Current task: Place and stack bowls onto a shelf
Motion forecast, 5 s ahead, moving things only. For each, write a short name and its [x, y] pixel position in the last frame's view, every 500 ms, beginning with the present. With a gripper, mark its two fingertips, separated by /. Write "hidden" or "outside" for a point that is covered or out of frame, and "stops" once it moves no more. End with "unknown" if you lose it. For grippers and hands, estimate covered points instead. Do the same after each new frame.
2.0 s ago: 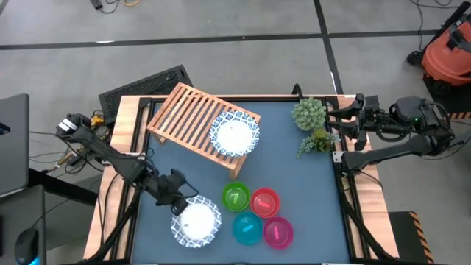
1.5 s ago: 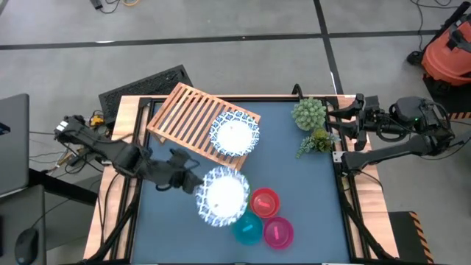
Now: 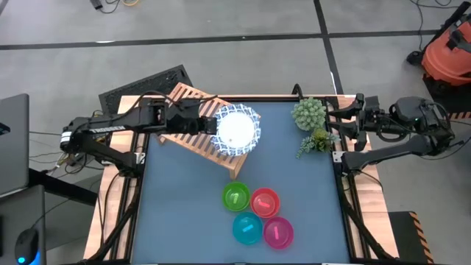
green bowl: [236, 197] [236, 197] [236, 197] [236, 197] [236, 197] [236, 197] [234, 194] [223, 195] [206, 171] [188, 140] [178, 118]
robot's left gripper: [214, 123]/[214, 123] [212, 124]/[214, 124] [208, 129]/[213, 132] [207, 179]/[207, 186] [218, 195]/[214, 205] [227, 199]/[220, 208] [224, 201]/[223, 202] [216, 209]/[216, 209] [203, 212]/[203, 212] [192, 156]/[192, 156] [182, 127]/[182, 127]

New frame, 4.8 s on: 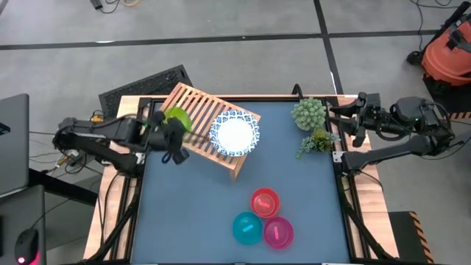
green bowl: [177, 121] [179, 113] [183, 109] stops
red bowl: [265, 202] [265, 202] [265, 202] [265, 202] [265, 202] [265, 202] [265, 202] [265, 202] [265, 202] [263, 195] [265, 182]
robot's left gripper: [185, 135]/[185, 135] [182, 120]/[182, 120] [187, 121]/[187, 121] [187, 119]/[187, 121] [189, 103]/[192, 113] [194, 96]/[198, 107] [195, 100]/[199, 111] [196, 102]/[199, 114] [195, 104]/[198, 115] [195, 105]/[198, 116] [200, 124]/[198, 137]
robot's right gripper: [327, 118]/[328, 109] [327, 116]/[329, 107] [327, 116]/[329, 107] [327, 116]/[329, 108] [326, 116]/[328, 108] [293, 153]/[298, 147] [272, 181]/[276, 174] [267, 194]/[272, 188] [270, 192]/[272, 191] [269, 185]/[269, 185] [272, 170]/[273, 170]

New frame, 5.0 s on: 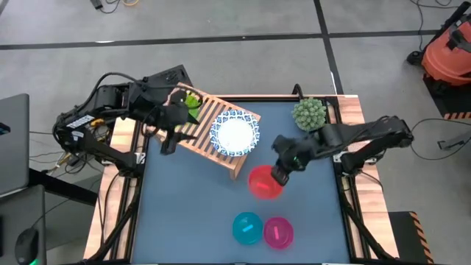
red bowl: [265, 182] [256, 165] [251, 172] [254, 173] [253, 173] [252, 174] [251, 174] [251, 170] [246, 168] [223, 139] [196, 109]
robot's left gripper: [200, 124]/[198, 137] [217, 145]/[211, 157] [232, 169]/[224, 176] [235, 168]/[226, 175] [242, 176]/[233, 181] [239, 175]/[234, 177] [236, 177]/[236, 177] [238, 176]/[238, 176] [233, 175]/[233, 175] [217, 157]/[217, 157] [186, 106]/[186, 106]
robot's right gripper: [272, 170]/[273, 170] [264, 153]/[264, 153] [259, 161]/[259, 161] [262, 162]/[262, 161] [261, 162]/[261, 161] [259, 162]/[259, 162] [256, 162]/[257, 160] [252, 160]/[257, 152] [254, 159]/[254, 149] [268, 148]/[268, 136] [275, 143]/[276, 131]

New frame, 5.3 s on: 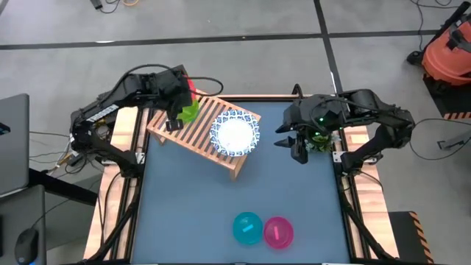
red bowl: [180, 91] [180, 99] [182, 101] stops
magenta bowl: [278, 233] [278, 233] [278, 233] [278, 233] [278, 233] [278, 233] [278, 233] [278, 233] [279, 232] [282, 224] [287, 204]
robot's left gripper: [183, 105]/[183, 106] [185, 112]/[185, 112] [184, 113]/[184, 113] [183, 108]/[183, 115] [180, 101]/[181, 110] [189, 109]/[190, 118] [200, 129]/[199, 139] [200, 131]/[199, 141] [200, 131]/[199, 141] [200, 131]/[199, 141] [207, 137]/[203, 148]
robot's right gripper: [275, 144]/[276, 133] [275, 144]/[276, 133] [276, 145]/[278, 133] [276, 145]/[278, 133] [279, 154]/[282, 144] [276, 191]/[280, 181] [283, 212]/[288, 204] [285, 216]/[290, 208] [284, 222]/[289, 214] [289, 219]/[290, 218] [296, 192]/[296, 191]

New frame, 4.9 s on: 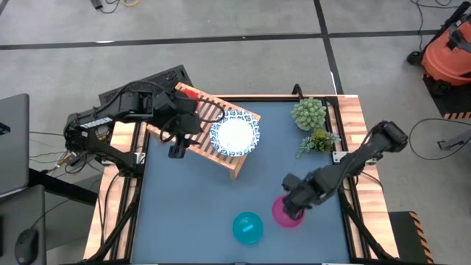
magenta bowl: [288, 211] [286, 173] [275, 168] [273, 170] [270, 170] [268, 171] [265, 172] [263, 169] [233, 127] [195, 94] [190, 94]
robot's left gripper: [203, 133]/[201, 143] [230, 144]/[225, 153] [249, 157]/[242, 163] [257, 170]/[251, 173] [260, 172]/[254, 174] [255, 171]/[253, 172] [253, 173]/[253, 173] [251, 172]/[251, 172] [232, 139]/[232, 139] [190, 104]/[190, 104] [187, 99]/[187, 99]
robot's right gripper: [295, 201]/[295, 201] [293, 164]/[293, 164] [282, 156]/[282, 156] [280, 158]/[280, 158] [277, 162]/[278, 161] [277, 163]/[277, 163] [271, 165]/[272, 161] [278, 156]/[279, 146] [292, 142]/[293, 132] [289, 145]/[290, 135] [287, 148]/[288, 138]

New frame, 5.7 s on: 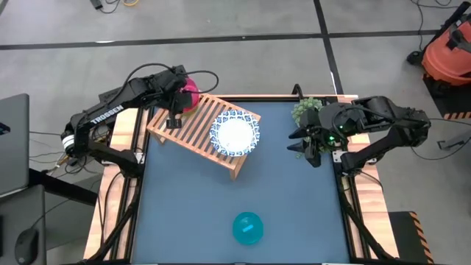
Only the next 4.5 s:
teal bowl: [247, 228] [247, 228] [247, 228] [247, 228] [247, 228] [248, 228] [250, 227] [252, 225] [260, 209] [276, 170]
robot's left gripper: [185, 107]/[185, 107] [181, 106]/[181, 110] [177, 101]/[178, 110] [175, 108]/[177, 116] [172, 111]/[174, 120] [172, 113]/[173, 122] [172, 113]/[173, 122] [172, 113]/[173, 122] [172, 113]/[173, 122] [186, 120]/[183, 130]
robot's right gripper: [288, 149]/[289, 139] [288, 149]/[289, 139] [288, 149]/[289, 139] [276, 170]/[279, 161] [257, 207]/[261, 198] [251, 220]/[256, 212] [254, 217]/[258, 210] [257, 213]/[257, 213] [265, 206]/[265, 206] [285, 160]/[285, 159]

